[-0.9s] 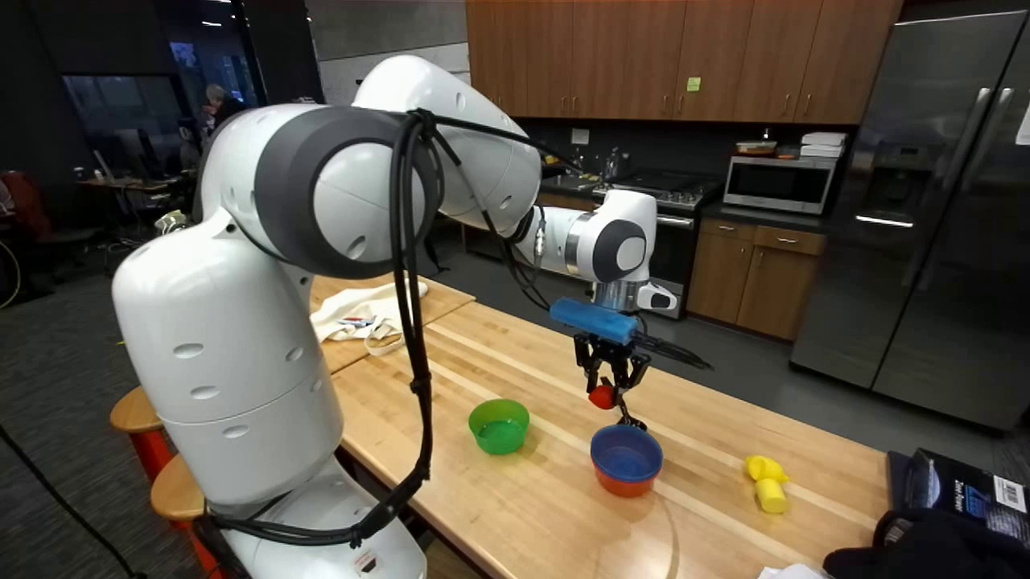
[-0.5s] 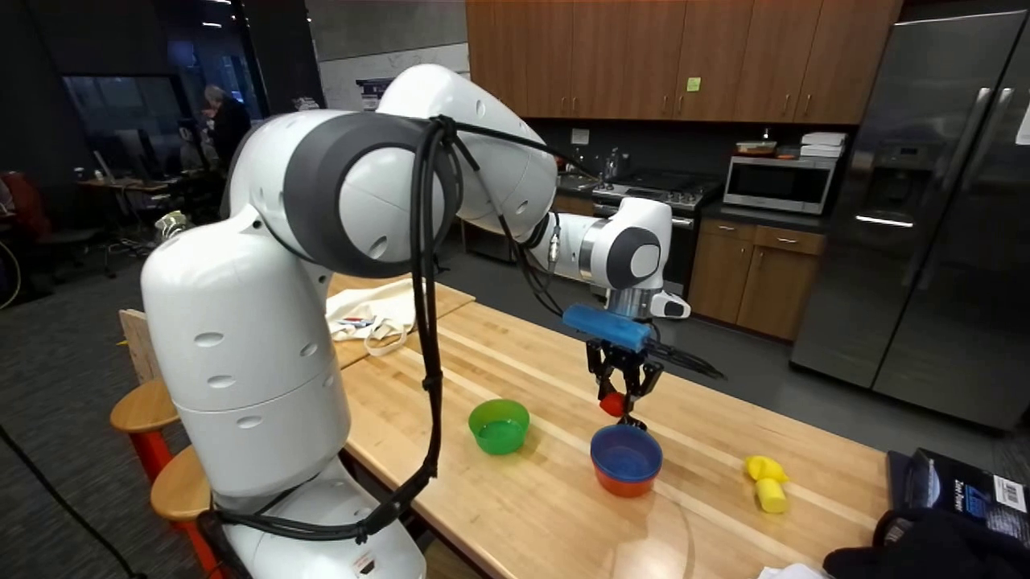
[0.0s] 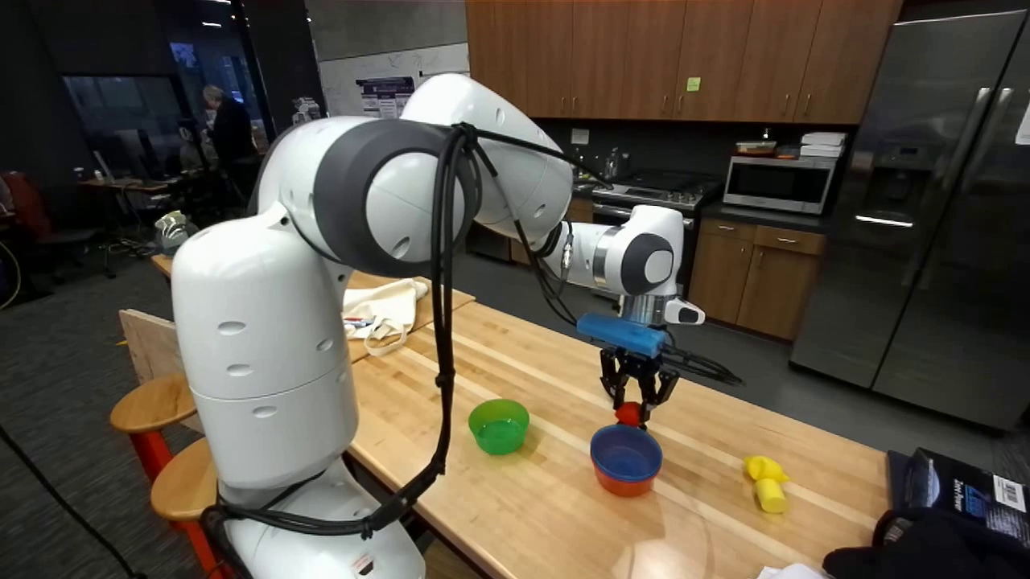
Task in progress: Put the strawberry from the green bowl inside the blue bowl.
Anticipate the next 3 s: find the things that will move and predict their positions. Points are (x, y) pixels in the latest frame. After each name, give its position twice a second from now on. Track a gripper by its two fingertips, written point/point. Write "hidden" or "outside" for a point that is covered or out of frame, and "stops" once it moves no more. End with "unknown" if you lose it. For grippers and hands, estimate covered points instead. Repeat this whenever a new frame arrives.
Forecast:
red strawberry: (629, 415) (632, 424) (629, 462) (634, 460) stops
gripper: (643, 421)/(620, 410) (647, 428)/(623, 417) (653, 431)/(615, 414) (648, 415)/(603, 397) (641, 380)/(591, 372) (604, 375)/(557, 374) (590, 382)/(543, 388)

